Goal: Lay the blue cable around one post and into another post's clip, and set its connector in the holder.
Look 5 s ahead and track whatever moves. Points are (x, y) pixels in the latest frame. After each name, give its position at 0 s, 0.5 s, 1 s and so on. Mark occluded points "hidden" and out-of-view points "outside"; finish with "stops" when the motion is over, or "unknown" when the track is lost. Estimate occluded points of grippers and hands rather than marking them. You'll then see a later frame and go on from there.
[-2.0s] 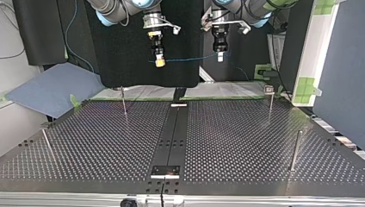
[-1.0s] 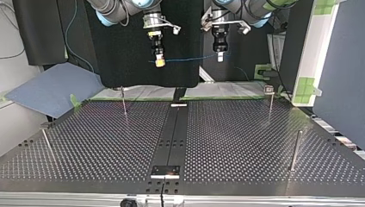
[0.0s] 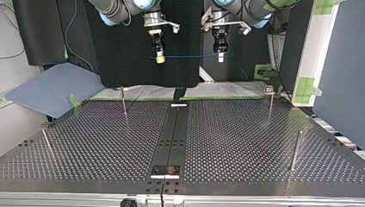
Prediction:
blue cable: (202, 57) (202, 57) (202, 57) (205, 57) (206, 63) (209, 73) (220, 83) (234, 93) (246, 101) (256, 111) (266, 120)
robot's left gripper: (220, 61) (220, 61) (220, 61) (225, 60) (228, 68) (235, 80) (256, 88) (279, 101) (294, 108) (312, 127) (329, 137)
robot's right gripper: (161, 59) (161, 59) (161, 59) (166, 60) (168, 64) (165, 74) (167, 84) (180, 92) (187, 104) (195, 112) (206, 118)

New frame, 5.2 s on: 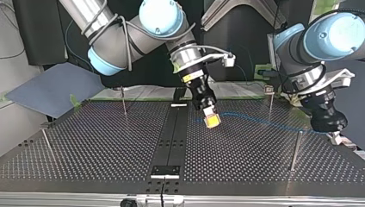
blue cable: (270, 124) (278, 131) (284, 137) (281, 138) (275, 140) (266, 143) (262, 145) (258, 146) (257, 145) (254, 143) (251, 141)
robot's left gripper: (336, 141) (354, 156) (351, 162) (348, 161) (331, 159) (322, 158) (317, 157) (315, 158) (313, 153) (314, 150) (310, 150)
robot's right gripper: (211, 118) (219, 123) (221, 130) (218, 130) (211, 134) (202, 138) (194, 139) (189, 138) (188, 136) (182, 130) (175, 121)

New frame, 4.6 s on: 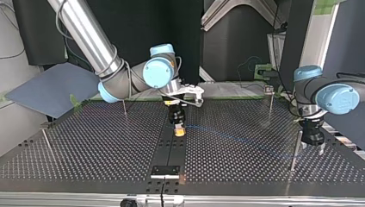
blue cable: (253, 143) (250, 141) (247, 138) (243, 135) (239, 127) (233, 118) (231, 106) (229, 99) (222, 100) (214, 104) (211, 103)
robot's right gripper: (180, 128) (174, 119) (167, 110) (157, 103) (148, 85) (142, 66) (134, 50) (129, 37) (122, 44) (108, 50) (102, 55)

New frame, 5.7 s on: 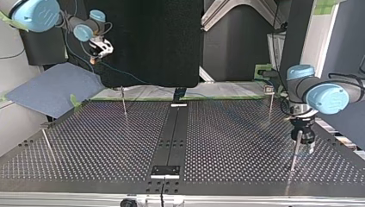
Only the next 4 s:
blue cable: (211, 100) (212, 101) (217, 106) (223, 109) (227, 111) stops
robot's left gripper: (304, 149) (300, 150) (293, 139) (292, 136) (305, 130) (323, 130) (336, 129) (356, 147) (351, 134)
robot's right gripper: (96, 60) (88, 70) (81, 77) (82, 78) (83, 78) stops

